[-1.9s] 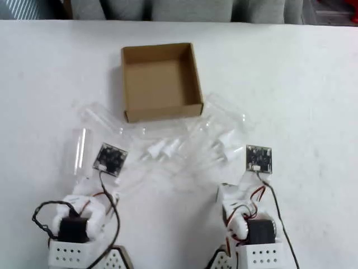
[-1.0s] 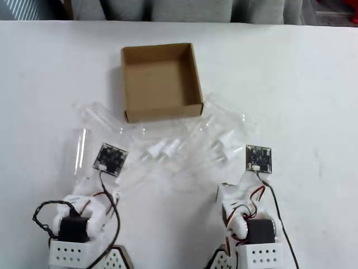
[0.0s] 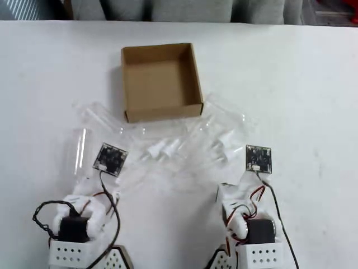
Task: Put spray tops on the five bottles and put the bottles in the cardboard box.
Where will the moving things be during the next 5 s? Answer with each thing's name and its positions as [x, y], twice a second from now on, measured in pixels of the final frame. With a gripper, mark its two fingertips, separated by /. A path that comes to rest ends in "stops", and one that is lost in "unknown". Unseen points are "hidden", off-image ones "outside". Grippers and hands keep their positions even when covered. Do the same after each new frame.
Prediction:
left gripper: [105, 169]/[112, 171] [103, 167]/[110, 169] [101, 165]/[107, 167] [101, 156]/[105, 160] [101, 145]/[104, 151] [103, 133]/[101, 146] [96, 118]/[93, 144] [101, 113]/[98, 139] [106, 112]/[99, 139] [108, 114]/[102, 144] [100, 114]/[100, 139]
right gripper: [232, 188]/[238, 188] [241, 182]/[248, 183] [251, 176]/[258, 179] stops

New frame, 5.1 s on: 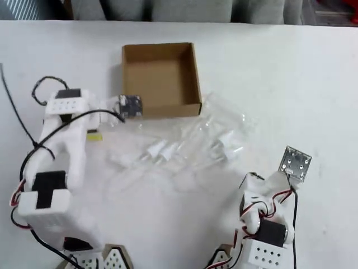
clear plastic bottle: [101, 123] [69, 131] [40, 159] [42, 172] [41, 172] [41, 171] [42, 171] stops
left gripper: [98, 114]/[100, 138] [62, 124]/[77, 136] [29, 157]/[53, 158] [30, 171]/[56, 170] [27, 164]/[56, 161] [26, 159]/[57, 154] [29, 160]/[62, 155] [31, 160]/[66, 157] [33, 158]/[67, 156] [35, 155]/[67, 154] [34, 158]/[65, 154]

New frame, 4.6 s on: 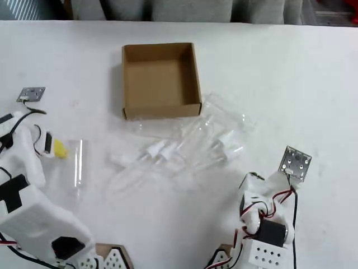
clear plastic bottle: [44, 169] [44, 170] [45, 170] [45, 170] [44, 170] [40, 164] [33, 154] [44, 112] [58, 95] [72, 87] [74, 100]
left gripper: [36, 154]/[67, 154] [33, 159]/[64, 154] [32, 163]/[63, 156] [34, 165]/[67, 161] [34, 167]/[67, 160] [29, 160]/[60, 154] [22, 148]/[49, 145] [34, 108]/[62, 102] [49, 88]/[76, 82] [63, 75]/[88, 70] [64, 90]/[89, 83]

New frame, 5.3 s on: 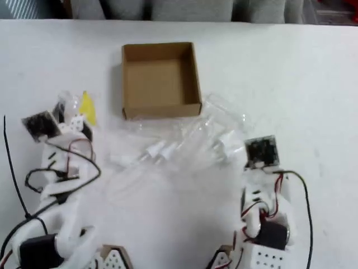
right gripper: [249, 169]/[257, 169] [244, 162]/[251, 162] [238, 154]/[245, 155] [233, 149]/[243, 151] [229, 149]/[245, 152] [224, 151]/[243, 154] [230, 158]/[244, 145] [233, 157]/[245, 143] [234, 163]/[246, 149] [232, 163]/[242, 150] [232, 160]/[240, 149]

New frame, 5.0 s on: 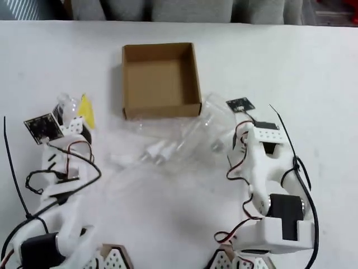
clear plastic bottle: [69, 110] [72, 106] [70, 82] [141, 68] [159, 104] [161, 114] [162, 120] stops
white spray top: [228, 155] hidden hidden [308, 89] [272, 19] [229, 26] [200, 36] [183, 54] [169, 74] [162, 92] [165, 99]
left gripper: [59, 103]/[84, 93] [61, 97]/[87, 88] [56, 69]/[86, 60] [128, 54]/[166, 53] [156, 85]/[185, 93] [157, 96]/[184, 106] [157, 103]/[184, 114] stops
right gripper: [232, 160]/[240, 149] [256, 145]/[265, 140] [282, 131]/[294, 131] [300, 80]/[319, 84] [261, 4]/[284, 8] [217, 12]/[242, 12] [187, 23]/[212, 21] [170, 44]/[192, 41] [157, 67]/[176, 62] [151, 86]/[171, 81] [153, 92]/[183, 83]

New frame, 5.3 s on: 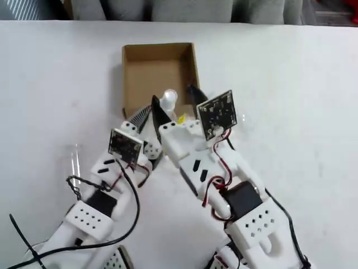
clear plastic bottle: [162, 120] [161, 120] [147, 110] [125, 74] [129, 43] [134, 43] [133, 45] [135, 46] [137, 45] stops
white spray top: [167, 103] [167, 103] [150, 92] [122, 53] [127, 18] [134, 22] [133, 25] [135, 27] [137, 26] stops
left gripper: [157, 103]/[185, 114] [157, 102]/[184, 114] [140, 93]/[171, 100] [114, 60]/[148, 58] [120, 29]/[148, 26] [127, 29]/[151, 29] [126, 32]/[150, 32] [127, 33]/[152, 34] [130, 34]/[156, 36] [128, 39]/[156, 40] [124, 38]/[152, 38]
right gripper: [154, 95]/[190, 85] [181, 88]/[207, 81] [217, 111]/[228, 111] [234, 143]/[244, 145] [240, 150]/[249, 153] [240, 148]/[250, 150] stops

